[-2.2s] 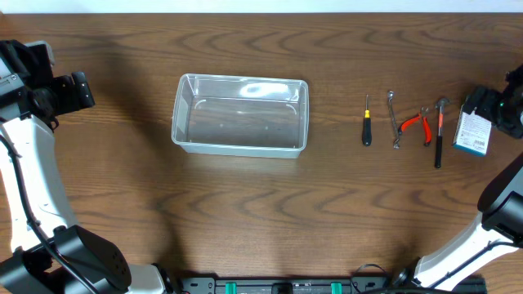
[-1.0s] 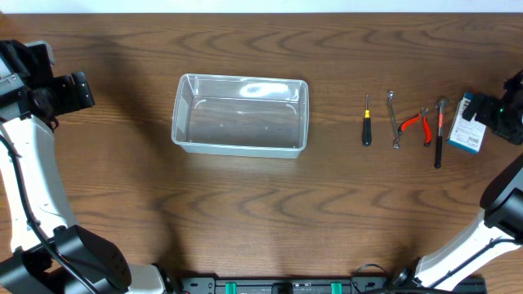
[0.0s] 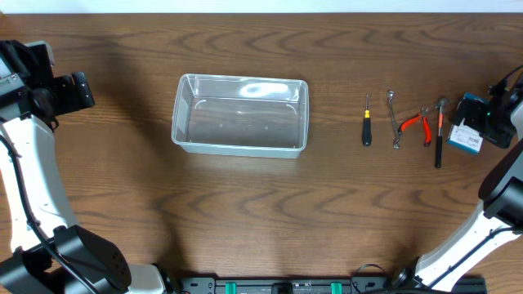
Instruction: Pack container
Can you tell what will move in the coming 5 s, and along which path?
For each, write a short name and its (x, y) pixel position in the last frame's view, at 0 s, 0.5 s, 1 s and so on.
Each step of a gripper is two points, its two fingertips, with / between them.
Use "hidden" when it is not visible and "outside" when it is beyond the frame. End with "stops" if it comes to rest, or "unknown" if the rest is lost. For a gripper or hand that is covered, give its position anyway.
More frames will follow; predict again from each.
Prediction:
blue and white box: (469, 123) (471, 124) (471, 127) (459, 86) (366, 63) (300, 82) (285, 106) (283, 120) stops
robot's right gripper: (453, 120)/(487, 137) (455, 124)/(483, 138) (457, 127)/(482, 139) (462, 93)/(492, 104) (342, 72)/(373, 67) (258, 106)/(285, 99) (267, 118)/(294, 118) (255, 99)/(292, 92) (383, 84)/(430, 91) (438, 116)/(480, 131) (436, 123)/(469, 133)

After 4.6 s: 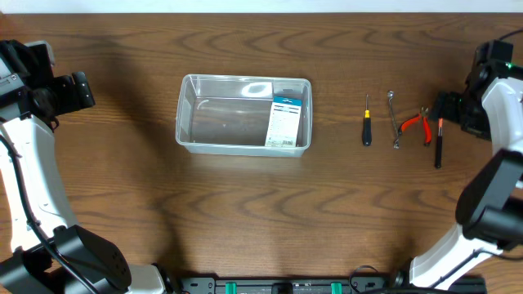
small hammer with black and orange handle: (440, 131) (440, 131) (441, 132) (443, 133) (442, 133) (444, 120) (398, 103) (320, 90) (256, 82) (249, 89) (245, 94)
robot's right gripper: (437, 121)/(478, 135) (438, 121)/(467, 130) (435, 124)/(456, 131) (438, 127)/(448, 130) (442, 128)/(443, 129) (442, 125)/(444, 125) (366, 54)/(368, 54) (263, 68)/(265, 68) (246, 75)/(247, 74) (236, 89)/(236, 87) (231, 91)/(231, 90)

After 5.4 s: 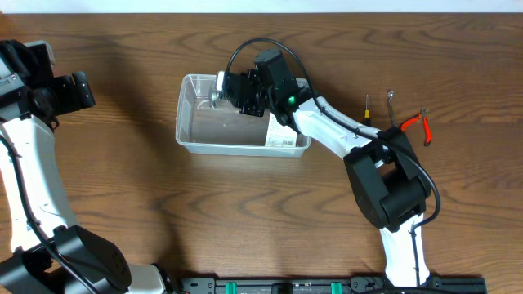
small hammer with black and orange handle: (244, 97) (240, 110) stops
red-handled pliers: (418, 126) (418, 126) (418, 126) (418, 126) (418, 126) (418, 126) (422, 125) (423, 126) (361, 96) (283, 57) (262, 84)
robot's right gripper: (229, 97)/(232, 83) (235, 88)/(246, 67) (372, 90)/(399, 90) (414, 119)/(431, 127) (410, 124)/(424, 132) (407, 122)/(419, 131) (408, 125)/(416, 131) (411, 128)/(413, 129) (407, 111)/(409, 112) (270, 74)/(272, 72) (240, 111)/(241, 109)

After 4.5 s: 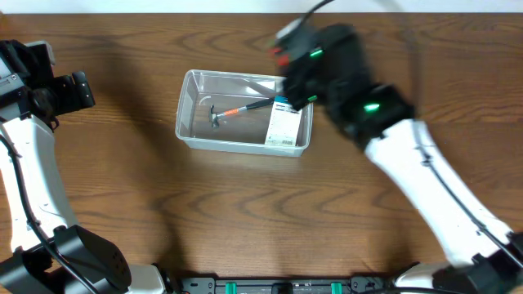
red-handled pliers: (283, 57) (262, 84) (242, 111) (234, 122) stops
silver wrench: hidden hidden (394, 119) (394, 119) (394, 119) (393, 119) (392, 120) (390, 118) (349, 112) (282, 105) (240, 108)
robot's right gripper: (270, 74)/(272, 72) (240, 111)/(241, 109) (232, 123)/(239, 99) (367, 48)/(407, 36) (399, 110)/(422, 115) (387, 120)/(398, 121) (390, 120)/(391, 120) (391, 129)/(391, 129) (313, 55)/(313, 55) (238, 98)/(238, 98) (235, 104)/(236, 89)

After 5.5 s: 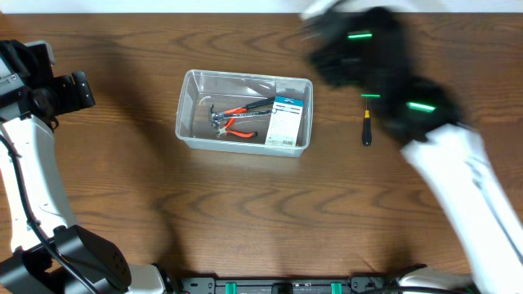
black and yellow screwdriver: (367, 122) (367, 122) (367, 122) (367, 122) (368, 122) (365, 122) (368, 110) (244, 104) (225, 115) (220, 118) (219, 129)
robot's right gripper: (319, 46)/(351, 23) (393, 116)/(413, 121) (358, 137)/(376, 141) (357, 137)/(374, 140) (363, 134)/(377, 137) (360, 135)/(368, 135) (362, 117)/(369, 117) (242, 108)/(247, 101) (237, 121)/(238, 114) (239, 124)/(240, 115) (247, 106)/(261, 80)

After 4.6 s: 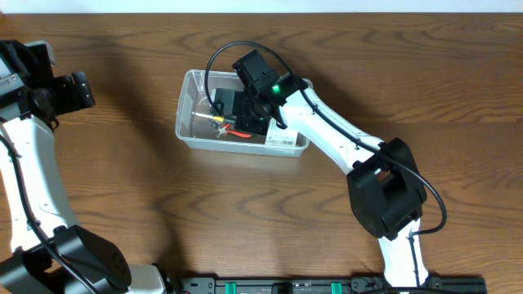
black and yellow screwdriver: (219, 118) (219, 131) stops
robot's right gripper: (239, 128)/(242, 110) (257, 86)/(275, 61) (330, 80)/(371, 79) (347, 82)/(388, 89) (347, 83)/(388, 89) (389, 82)/(445, 67) (375, 184)/(421, 175) (362, 195)/(403, 187) (367, 182)/(410, 173) (367, 184)/(410, 176) (364, 196)/(405, 189)

